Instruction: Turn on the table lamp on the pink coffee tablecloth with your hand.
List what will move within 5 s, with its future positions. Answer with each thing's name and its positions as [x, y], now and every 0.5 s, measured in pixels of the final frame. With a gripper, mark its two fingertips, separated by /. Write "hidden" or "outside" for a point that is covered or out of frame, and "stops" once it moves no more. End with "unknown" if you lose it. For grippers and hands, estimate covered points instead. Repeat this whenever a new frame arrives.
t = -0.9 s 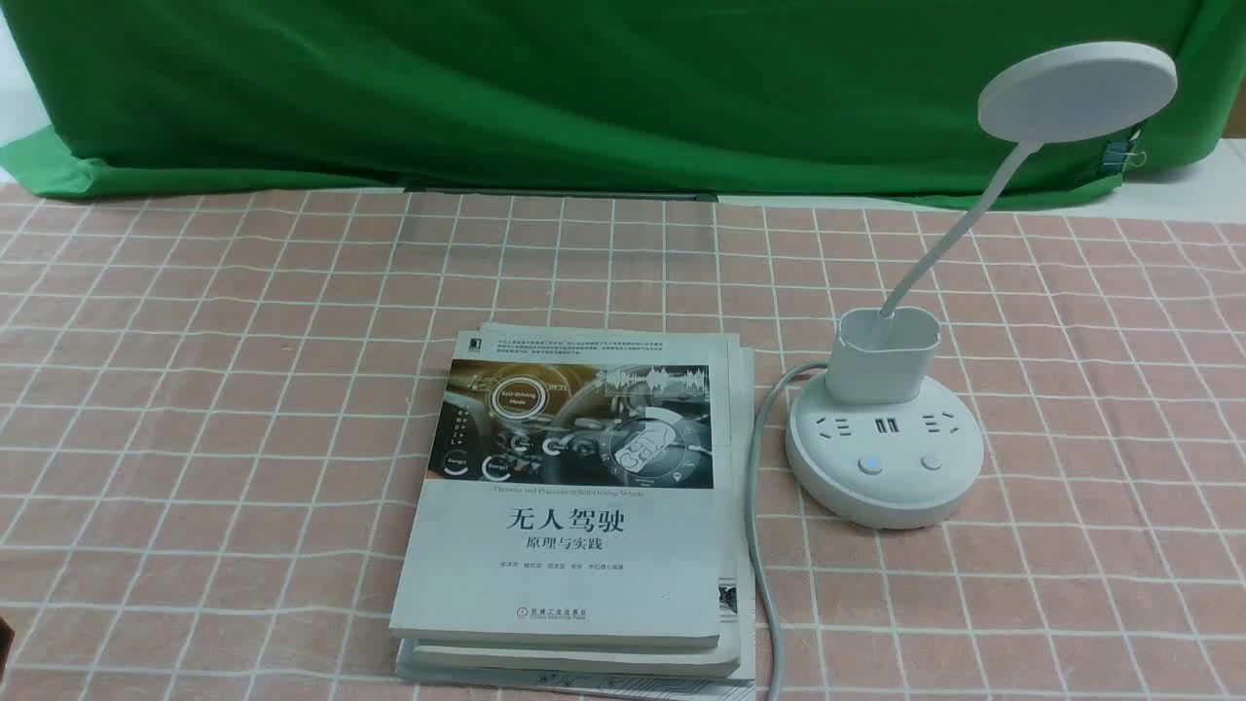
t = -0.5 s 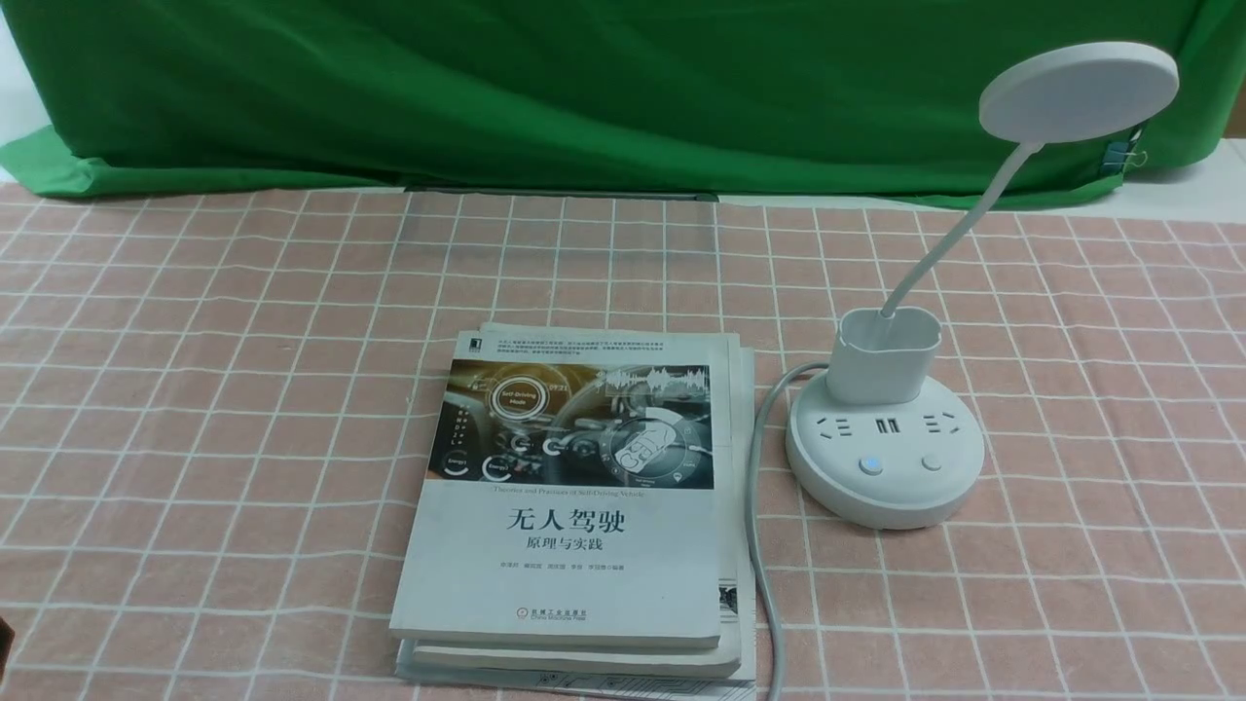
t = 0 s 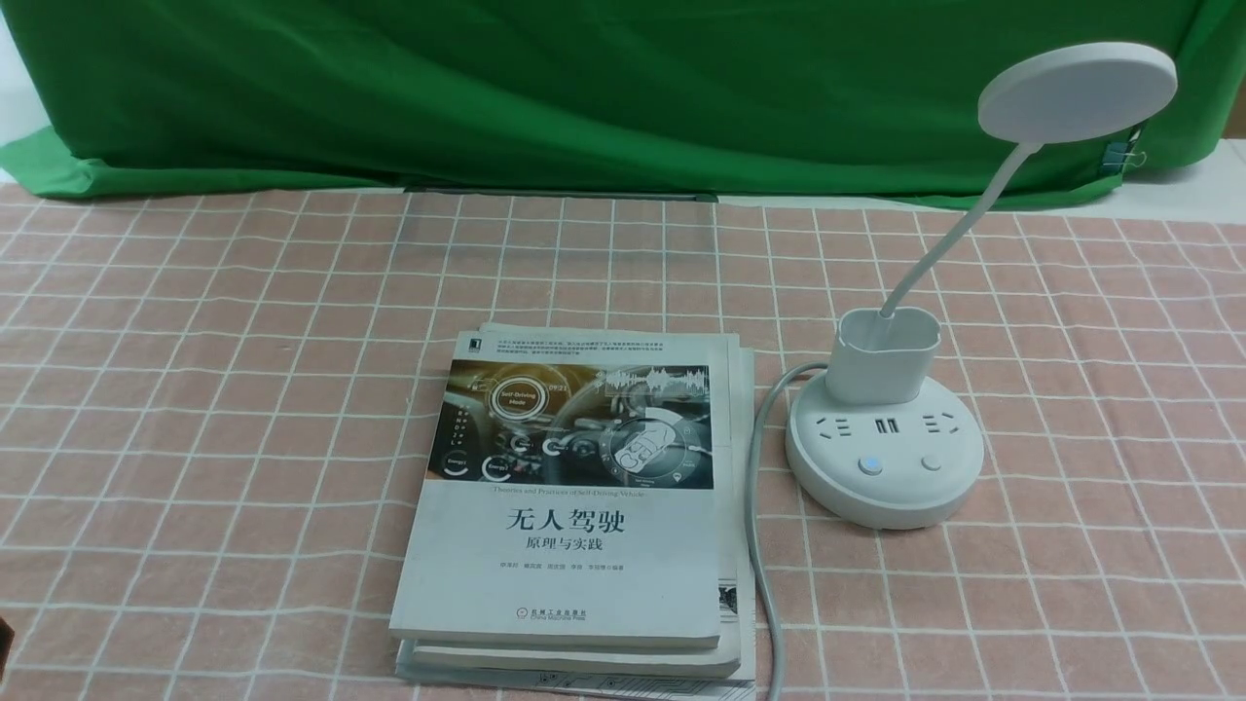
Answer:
robot's right gripper: outside outside outside outside [1039, 477]/[1044, 475] [928, 454]/[932, 452] [931, 445]/[935, 444] [930, 457]/[934, 456] [952, 435]/[957, 434] [1130, 477]/[1136, 476] outside

